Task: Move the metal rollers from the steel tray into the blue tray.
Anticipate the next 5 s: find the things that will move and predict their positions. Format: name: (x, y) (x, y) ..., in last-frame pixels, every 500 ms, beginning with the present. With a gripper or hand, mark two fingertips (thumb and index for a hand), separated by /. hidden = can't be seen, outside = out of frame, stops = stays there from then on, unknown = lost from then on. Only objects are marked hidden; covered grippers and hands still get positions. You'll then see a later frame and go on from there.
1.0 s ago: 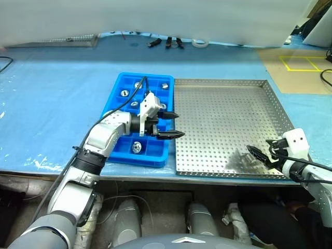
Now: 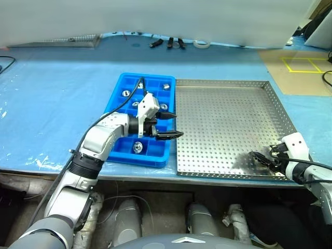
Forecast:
metal roller: hidden hidden hidden (274, 135) (232, 138) (213, 127) (196, 115) (183, 107) stops
left gripper: (184, 133)/(177, 116) (183, 135)/(176, 117) (182, 134)/(175, 116) (181, 137)/(174, 120) (204, 122)/(195, 107) (196, 123)/(188, 108) (188, 120)/(179, 106) (189, 119)/(179, 106) (169, 93)/(157, 82) (171, 89)/(160, 76) (172, 92)/(161, 79)
right gripper: (251, 152)/(269, 147) (261, 156)/(271, 154) (270, 156)/(273, 153) (260, 113)/(264, 112) (223, 84)/(229, 84) (225, 107)/(233, 103) (193, 116)/(204, 112) (187, 129)/(193, 119) (191, 111)/(195, 107) (182, 104)/(192, 102) (177, 102)/(186, 100)

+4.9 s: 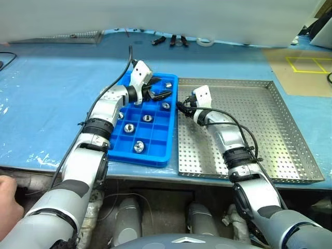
metal roller: (183, 107) (183, 107) (183, 107) (183, 107) (183, 107) (182, 107) (190, 100) (184, 106) (172, 119) (168, 124) (165, 130)
left gripper: (172, 92)/(161, 79) (173, 91)/(162, 78) (173, 93)/(162, 80) (174, 95)/(163, 82) (174, 97)/(164, 84) (174, 99)/(164, 86) (177, 105)/(168, 91) (166, 122)/(158, 106) (153, 137)/(144, 120) (160, 129)/(151, 113) (167, 120)/(157, 105)
right gripper: (177, 103)/(186, 100) (176, 101)/(186, 99) (177, 105)/(186, 102) (178, 108)/(187, 104) (178, 109)/(187, 105) (177, 106)/(186, 105) (184, 98)/(194, 99) (178, 107)/(187, 105) (167, 122)/(174, 117) (186, 119)/(195, 114) (204, 116)/(216, 111)
human hand: (0, 186)/(1, 177) (0, 190)/(1, 182) (0, 196)/(2, 185) (0, 202)/(4, 189) (0, 199)/(2, 186) (0, 195)/(1, 186) outside outside outside outside outside

